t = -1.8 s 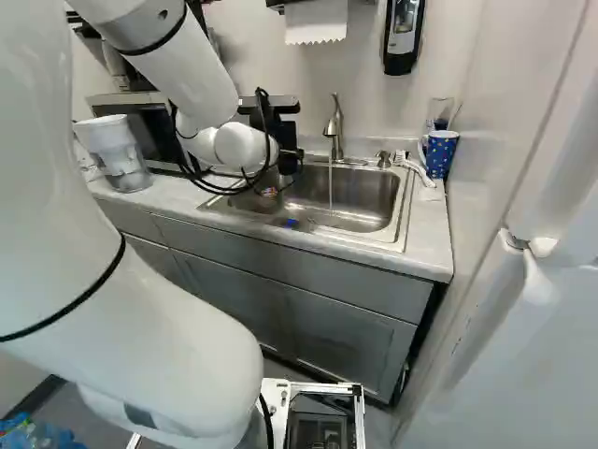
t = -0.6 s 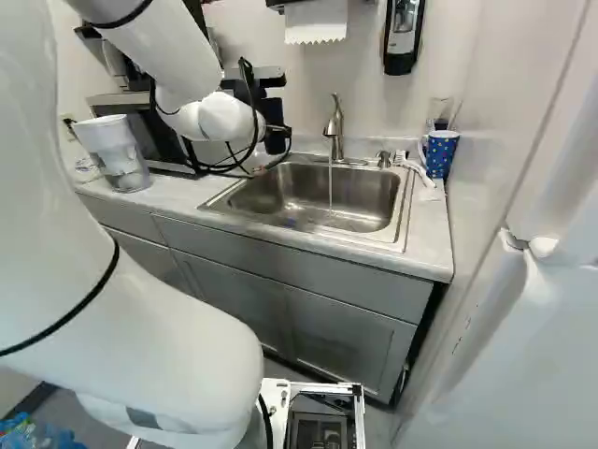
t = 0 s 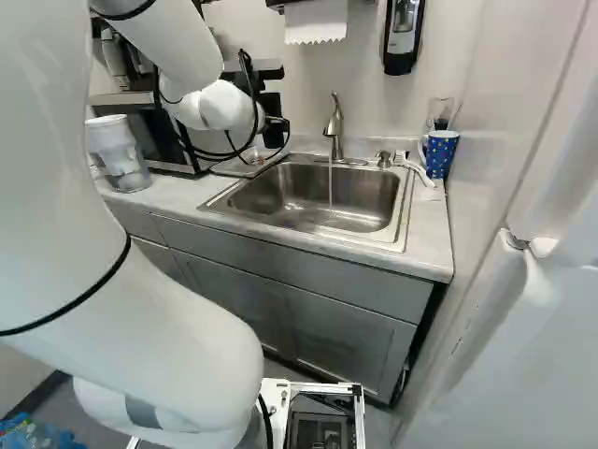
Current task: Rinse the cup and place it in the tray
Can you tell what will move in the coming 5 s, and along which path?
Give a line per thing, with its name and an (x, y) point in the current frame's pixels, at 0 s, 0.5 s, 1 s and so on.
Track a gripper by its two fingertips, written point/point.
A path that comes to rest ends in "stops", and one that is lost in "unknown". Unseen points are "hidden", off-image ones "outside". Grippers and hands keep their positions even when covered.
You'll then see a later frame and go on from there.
black robot gripper: (259, 123)/(284, 123) (260, 121)/(285, 126) (263, 118)/(285, 131) (267, 115)/(285, 132) (271, 112)/(284, 134) (276, 109)/(283, 135) (281, 109)/(281, 135) (285, 110)/(277, 135) (289, 113)/(273, 135) stops

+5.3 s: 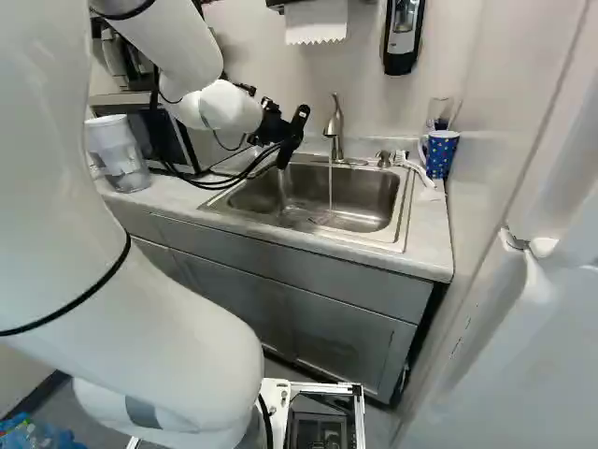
dark blue cup: (278, 124) (279, 123) (279, 121) (279, 120) (279, 120) (278, 120) (276, 120) (274, 120) (272, 120) (269, 120) (265, 118)
black robot gripper: (290, 115)/(271, 134) (288, 113)/(273, 134) (284, 110)/(278, 135) (280, 109)/(282, 135) (275, 110)/(283, 135) (268, 113)/(284, 134) (265, 116)/(285, 132) (262, 119)/(285, 129) (260, 121)/(285, 126) (258, 123)/(283, 123) (254, 122)/(279, 123)

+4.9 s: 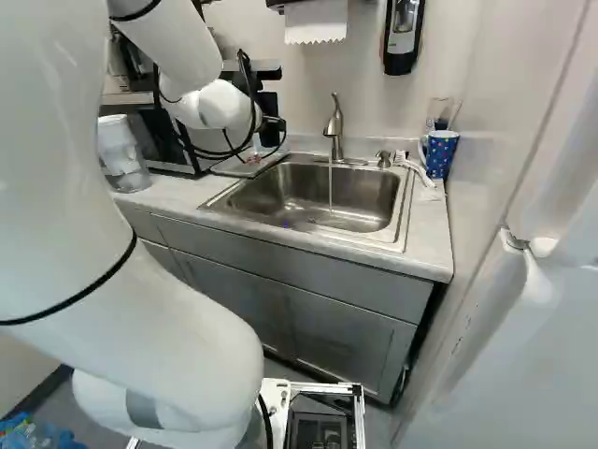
dark blue cup: (267, 119) (256, 116) (249, 117) (248, 124) (248, 131) (249, 136) (249, 141) (249, 146) stops
black robot gripper: (256, 123)/(281, 123) (246, 120)/(270, 121) (239, 121)/(263, 122) (238, 128)/(262, 128) (237, 135)/(262, 135) (239, 140)/(263, 140) (239, 145)/(263, 145) (238, 149)/(263, 149) (238, 150)/(263, 150) (234, 150)/(267, 149) (231, 150)/(271, 149)

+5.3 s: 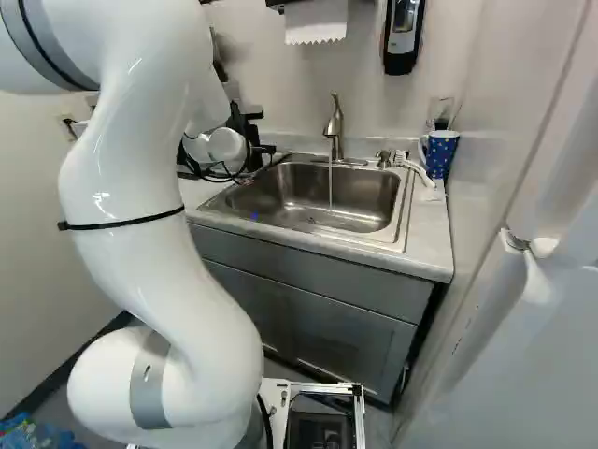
black robot gripper: (229, 150)/(274, 149) (228, 144)/(273, 142) (227, 135)/(272, 134) (225, 126)/(270, 124) (223, 116)/(269, 114) (224, 106)/(270, 105) (227, 95)/(274, 94) (233, 88)/(280, 88) (240, 80)/(288, 80) (247, 69)/(295, 69) (255, 60)/(303, 61)

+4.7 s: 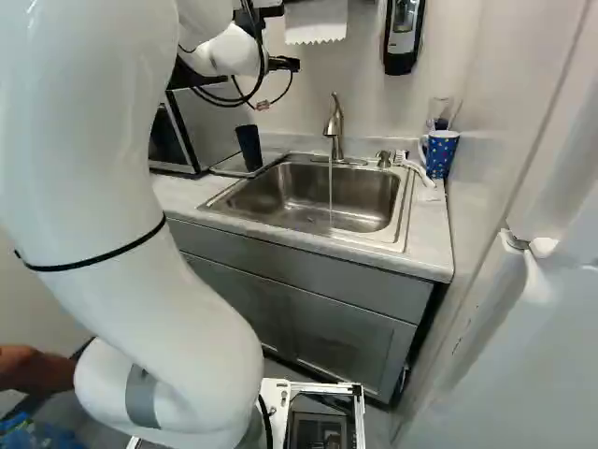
black robot gripper: (250, 65)/(298, 65) (258, 57)/(306, 58) (268, 56)/(316, 57) (279, 57)/(326, 58) (284, 61)/(332, 62) (285, 70)/(332, 71) (289, 75)/(335, 77) (293, 79)/(338, 81) (294, 82)/(339, 84) stops

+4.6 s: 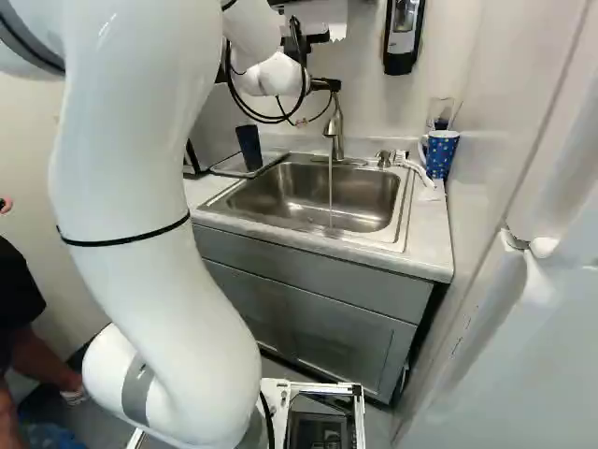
black robot gripper: (294, 83)/(339, 85) (294, 86)/(339, 88) (294, 88)/(338, 90) (293, 90)/(338, 92) (293, 93)/(339, 96) (292, 94)/(339, 96) (295, 89)/(343, 91) (298, 82)/(348, 85) (302, 88)/(351, 87) (303, 104)/(351, 103) (301, 119)/(351, 121)

